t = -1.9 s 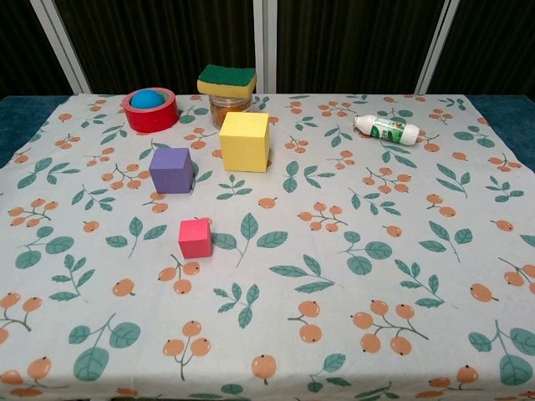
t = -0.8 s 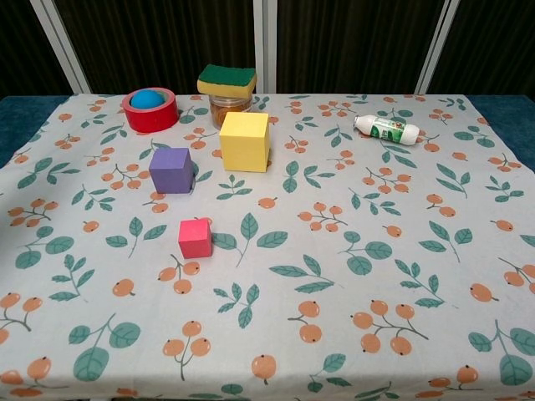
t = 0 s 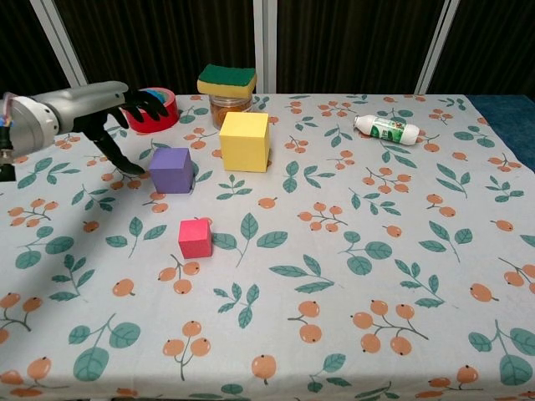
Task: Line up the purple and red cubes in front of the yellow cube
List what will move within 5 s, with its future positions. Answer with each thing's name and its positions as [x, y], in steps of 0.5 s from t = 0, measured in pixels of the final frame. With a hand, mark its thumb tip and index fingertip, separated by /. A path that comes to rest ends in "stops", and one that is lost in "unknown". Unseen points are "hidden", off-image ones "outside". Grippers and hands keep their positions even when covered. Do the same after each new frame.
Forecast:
purple cube: [171, 170] [171, 170] [207, 172] [231, 174] [241, 179] [243, 183] [242, 184] [242, 184] [242, 184] [242, 183] [239, 178]
five-fingered robot hand: [143, 172]/[167, 114] [166, 185]/[177, 148] [203, 186]/[212, 147] [228, 189]/[237, 150] [237, 192]/[250, 153] [239, 185]/[265, 142] [227, 186]/[280, 150] [215, 189]/[278, 156] [260, 190]/[326, 142] [257, 197]/[326, 152] [249, 192]/[315, 151]

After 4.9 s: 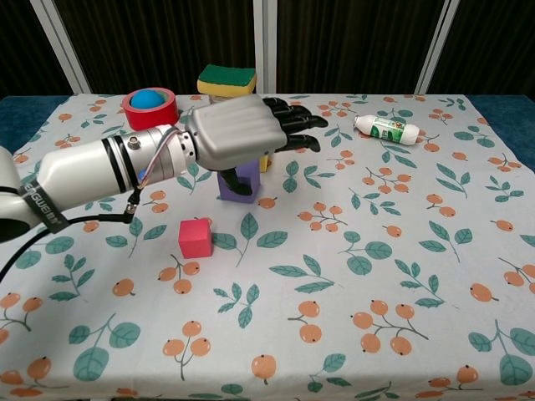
purple cube: [239, 179] [239, 176] [240, 171] stops
red cube: [195, 239] [195, 239] [195, 239] [195, 239] [195, 239] [195, 239] [195, 239] [195, 239] [198, 229] [217, 206] [237, 192]
five-fingered robot hand: [252, 193]/[318, 151] [240, 190]/[305, 149] [235, 185]/[300, 142] [239, 181]/[302, 138] [238, 181]/[301, 135] [227, 188]/[289, 139] [179, 233]/[239, 199] [161, 252]/[214, 227] [177, 240]/[213, 224] [204, 216]/[232, 204] [225, 201]/[251, 190]

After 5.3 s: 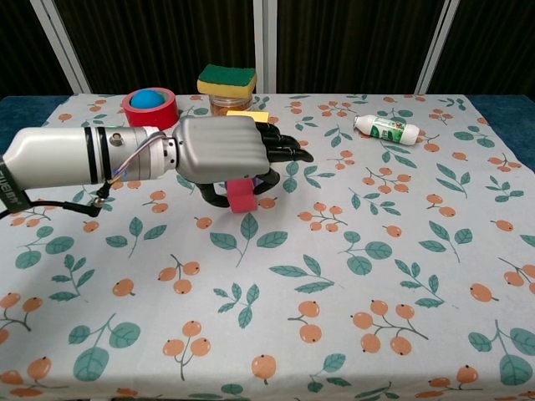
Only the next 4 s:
five-fingered robot hand: [229, 204]/[254, 192] [232, 200]/[260, 188] [247, 185]/[314, 126] [266, 196]/[335, 125] [257, 203]/[329, 142] [248, 202]/[322, 148] [246, 201]/[319, 146] [218, 176]/[275, 100] [175, 138]/[207, 35]

